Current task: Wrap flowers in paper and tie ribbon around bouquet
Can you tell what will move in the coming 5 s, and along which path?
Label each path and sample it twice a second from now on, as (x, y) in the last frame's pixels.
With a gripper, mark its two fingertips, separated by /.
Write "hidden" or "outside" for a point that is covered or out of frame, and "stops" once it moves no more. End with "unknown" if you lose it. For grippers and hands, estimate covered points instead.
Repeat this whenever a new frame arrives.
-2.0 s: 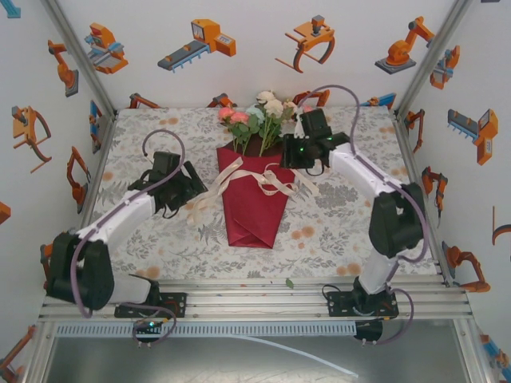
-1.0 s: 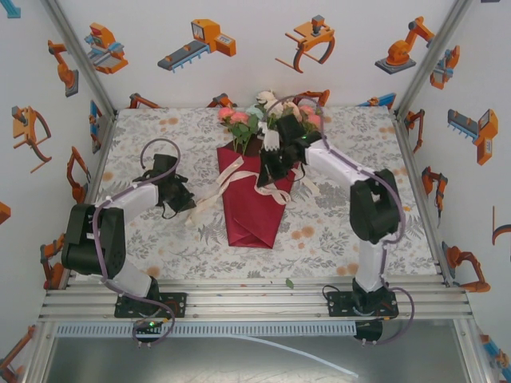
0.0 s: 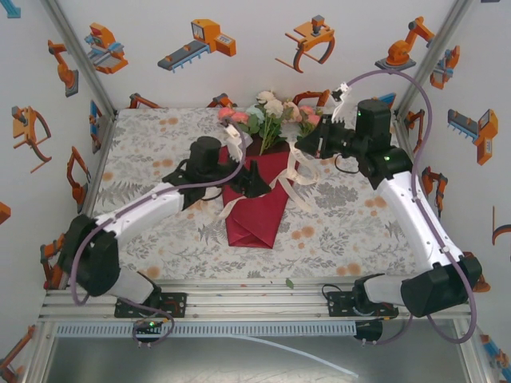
cream ribbon: (276, 180) (276, 180) (280, 163) (298, 183) (298, 189) (298, 188) (301, 185) (274, 196) (271, 195) (262, 191) (252, 196)
robot's left gripper: (257, 166)/(269, 174) (287, 164)/(291, 171) (246, 145)/(250, 148) (245, 155)/(252, 160) (291, 155)/(298, 164) (311, 163)/(315, 174) (313, 171)/(313, 171) (282, 154)/(282, 154) (275, 152)/(275, 152) (245, 146)/(245, 146) (189, 137)/(189, 137)
robot's right gripper: (301, 130)/(301, 130) (297, 127)/(297, 127) (367, 118)/(367, 118) (354, 114)/(354, 114) (335, 116)/(335, 116) (331, 116)/(331, 116) (333, 116)/(333, 116) (327, 153)/(341, 158) (283, 175)/(295, 176) (299, 184)/(304, 184) (314, 171)/(314, 171)

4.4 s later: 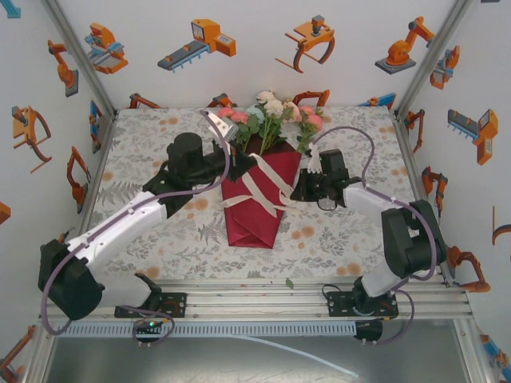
cream ribbon: (263, 190) (254, 195) (244, 199) (234, 204) (233, 202) stops
robot's left gripper: (254, 148)/(254, 148) (194, 135)/(194, 135) (198, 151)/(212, 152) (265, 154)/(273, 157) (279, 160)/(279, 160) (266, 148)/(266, 148) stops
robot's right gripper: (293, 185)/(296, 186) (313, 174)/(313, 174) (299, 162)/(299, 162) (284, 163)/(284, 163) (280, 164)/(280, 164) (294, 165)/(302, 162) (275, 147)/(280, 147) (273, 149)/(276, 149) (273, 153)/(275, 153) stops

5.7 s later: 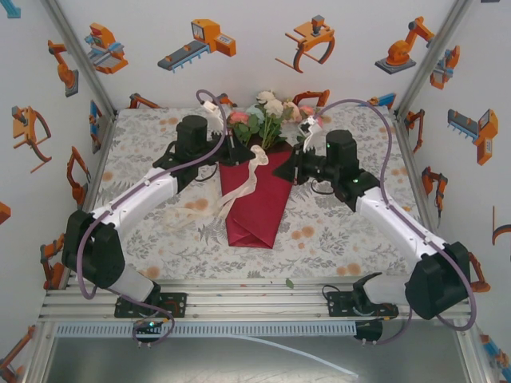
cream ribbon: (231, 196) (230, 197) (229, 198) (230, 196) (231, 195) (230, 196) (229, 196) (226, 194) (213, 195) (201, 201) (201, 201)
robot's left gripper: (250, 140)/(250, 140) (253, 144)/(253, 144) (256, 147)/(256, 147) (255, 148)/(255, 148) (250, 145)/(250, 145) (251, 145)/(251, 145) (251, 146)/(251, 146) (246, 143)/(246, 143) (219, 151)/(219, 151) (227, 153)/(227, 153) (224, 146)/(224, 146)
robot's right gripper: (276, 158)/(276, 158) (276, 158)/(284, 156) (264, 148)/(272, 146) (271, 150)/(275, 149) (284, 152)/(286, 151) (260, 159)/(269, 149) (255, 149)/(261, 141) (254, 148)/(254, 148) (301, 131)/(301, 131) (238, 163)/(250, 152) (230, 152)/(231, 152)

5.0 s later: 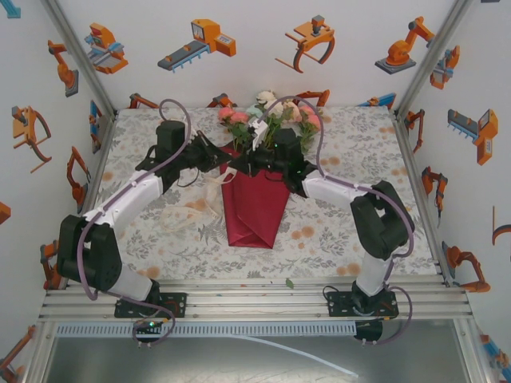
cream ribbon: (201, 201) (213, 194) (215, 195) (218, 191) (229, 188) (244, 189) (255, 191) (254, 190) (265, 176) (276, 163) (280, 162)
robot's left gripper: (223, 146)/(223, 146) (212, 141)/(222, 142) (237, 145)/(243, 151) (235, 134)/(245, 139) (189, 101)/(203, 104) (145, 106)/(160, 106) (254, 135)/(262, 150) (280, 147)/(289, 159) (189, 109)/(205, 111) (146, 87)/(146, 87) (136, 139)/(136, 139)
robot's right gripper: (230, 152)/(230, 152) (238, 148)/(238, 148) (241, 154)/(241, 154) (244, 156)/(244, 156) (271, 155)/(271, 155) (297, 158)/(297, 158) (296, 152)/(296, 152) (289, 148)/(289, 148) (308, 138)/(308, 138) (343, 120)/(343, 120) (413, 132)/(413, 132)

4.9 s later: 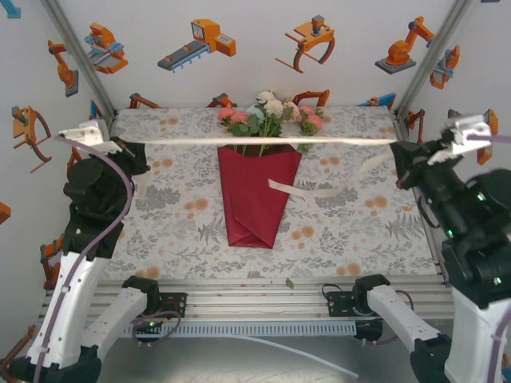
cream ribbon: (285, 152) (258, 201) (243, 244) (239, 248) (242, 248) (252, 246) stops
robot's left gripper: (127, 129)/(127, 129) (126, 174)/(126, 174) (105, 208)/(105, 207) (124, 169)/(141, 149) (152, 167)/(172, 151) (202, 181)/(224, 171) (218, 176)/(236, 171) (230, 176)/(230, 176) (228, 181)/(228, 181) (212, 190)/(226, 182) (143, 202)/(160, 185)
robot's right gripper: (403, 127)/(403, 127) (306, 177)/(306, 177) (284, 205)/(292, 203) (299, 235)/(321, 237) (315, 247)/(317, 247) (314, 193)/(332, 195) (280, 193)/(291, 199) (281, 193)/(282, 194) (281, 194)/(282, 195) (292, 195)/(305, 199) (328, 220)/(345, 228)

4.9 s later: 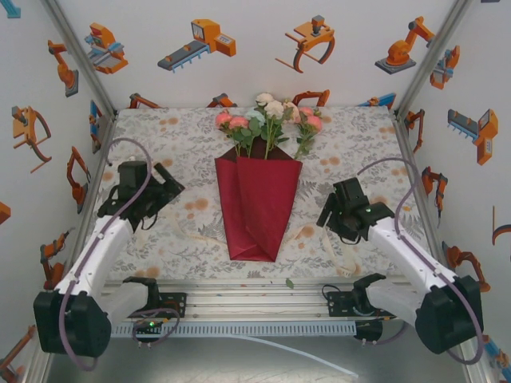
cream ribbon: (255, 246) (255, 246) (240, 234) (228, 224) (228, 224) (228, 224) (217, 212) (206, 199) (244, 218) stops
robot's left gripper: (153, 192)/(171, 178) (147, 220)/(162, 203) (160, 188)/(160, 188) (149, 174)/(157, 164) (152, 193)/(167, 177) (153, 203)/(171, 186) (170, 169)/(170, 169) (149, 143)/(149, 143) (157, 162)/(157, 162) (165, 155)/(165, 155) (162, 161)/(162, 161)
robot's right gripper: (328, 213)/(344, 222) (329, 222)/(329, 222) (324, 176)/(324, 176) (321, 187)/(334, 192) (273, 194)/(282, 195) (246, 201)/(254, 201) (247, 197)/(255, 197) (248, 197)/(256, 197) (282, 172)/(294, 175) (300, 197)/(314, 204) (317, 185)/(317, 185)

